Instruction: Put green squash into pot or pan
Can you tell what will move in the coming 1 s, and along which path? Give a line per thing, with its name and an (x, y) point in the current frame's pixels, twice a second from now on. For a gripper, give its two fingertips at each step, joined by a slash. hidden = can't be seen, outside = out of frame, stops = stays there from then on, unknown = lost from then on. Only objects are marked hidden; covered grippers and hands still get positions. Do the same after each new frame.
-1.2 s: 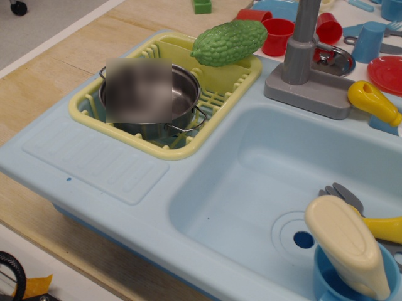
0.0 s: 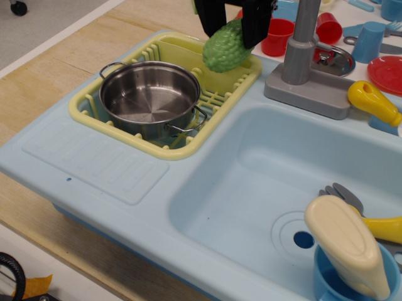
green bumpy squash: (229, 45) (221, 39) (205, 19)
black robot gripper: (215, 38)/(249, 48) (207, 42)/(243, 56) (193, 23)/(229, 37)

